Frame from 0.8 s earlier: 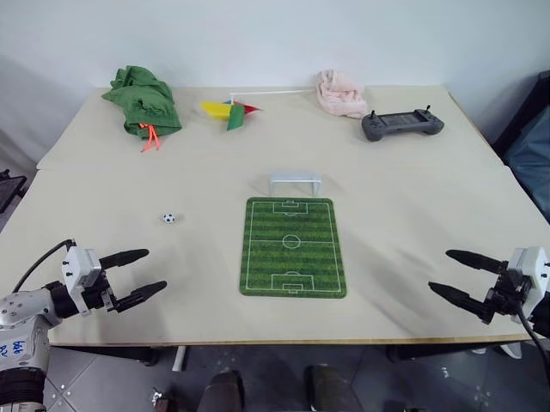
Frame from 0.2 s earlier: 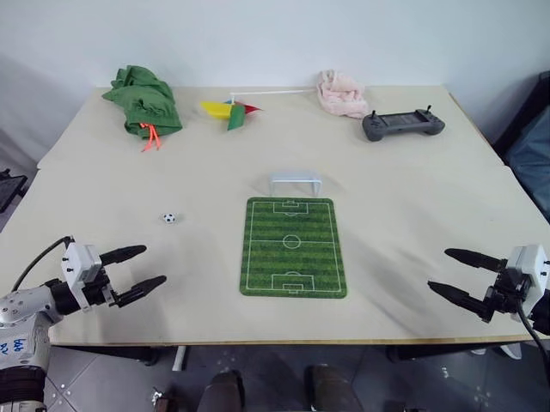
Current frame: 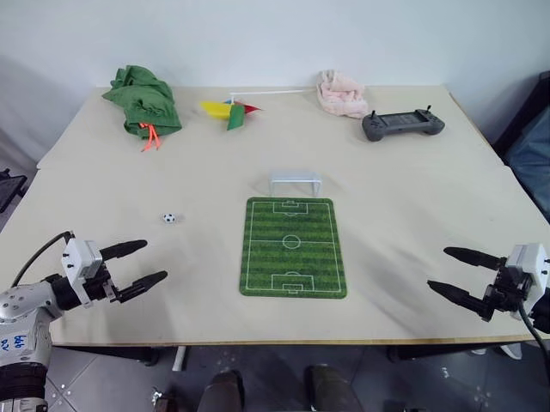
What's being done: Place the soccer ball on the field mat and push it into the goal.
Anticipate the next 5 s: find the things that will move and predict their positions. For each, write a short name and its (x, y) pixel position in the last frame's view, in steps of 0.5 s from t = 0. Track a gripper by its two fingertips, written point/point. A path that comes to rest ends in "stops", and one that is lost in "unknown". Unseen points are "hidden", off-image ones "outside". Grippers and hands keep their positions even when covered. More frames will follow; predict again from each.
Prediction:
small soccer ball: (169, 218) (169, 218) (171, 217) (173, 216) (174, 215) (194, 210) (223, 227) (245, 244) (278, 266) (292, 273) (300, 276)
left gripper: (147, 242)/(168, 273) (139, 211)/(163, 239) (157, 206)/(180, 229) (172, 206)/(190, 222) (179, 210)/(188, 219) (202, 204)/(208, 215) (233, 221)/(236, 234) (256, 237)/(257, 253) (289, 259)/(289, 275) (302, 266)/(303, 282) (309, 270)/(310, 285)
right gripper: (443, 250)/(427, 282) (446, 230)/(430, 265) (455, 229)/(437, 263) (464, 232)/(444, 265) (467, 236)/(448, 270) (473, 235)/(455, 271) (468, 220)/(451, 259) (460, 216)/(448, 255) (453, 226)/(444, 265) (452, 232)/(444, 272) (453, 237)/(445, 276)

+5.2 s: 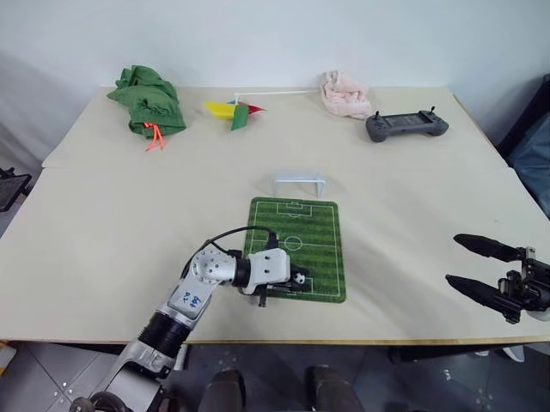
small soccer ball: (299, 278) (296, 280) (294, 282) (293, 276) (297, 273) (299, 271) (306, 255) (312, 193) (305, 183) (298, 182) (294, 180)
green soccer field mat: (293, 249) (293, 249) (294, 250) (294, 254) (294, 254) (294, 254) (295, 250) (292, 240) stops
left gripper: (309, 272)/(310, 288) (306, 274)/(307, 290) (303, 276)/(304, 293) (302, 257)/(304, 301) (304, 265)/(306, 297) (307, 274)/(308, 291) (313, 266)/(313, 273) (291, 217)/(292, 222) (274, 221)/(276, 226) (215, 208)/(226, 232) (157, 218)/(178, 246)
right gripper: (454, 238)/(445, 276) (454, 237)/(445, 276) (454, 236)/(444, 275) (455, 235)/(444, 273) (457, 237)/(446, 274) (460, 239)/(448, 276) (463, 240)/(450, 277) (467, 235)/(451, 271) (466, 232)/(451, 268) (460, 227)/(447, 264) (457, 224)/(446, 261)

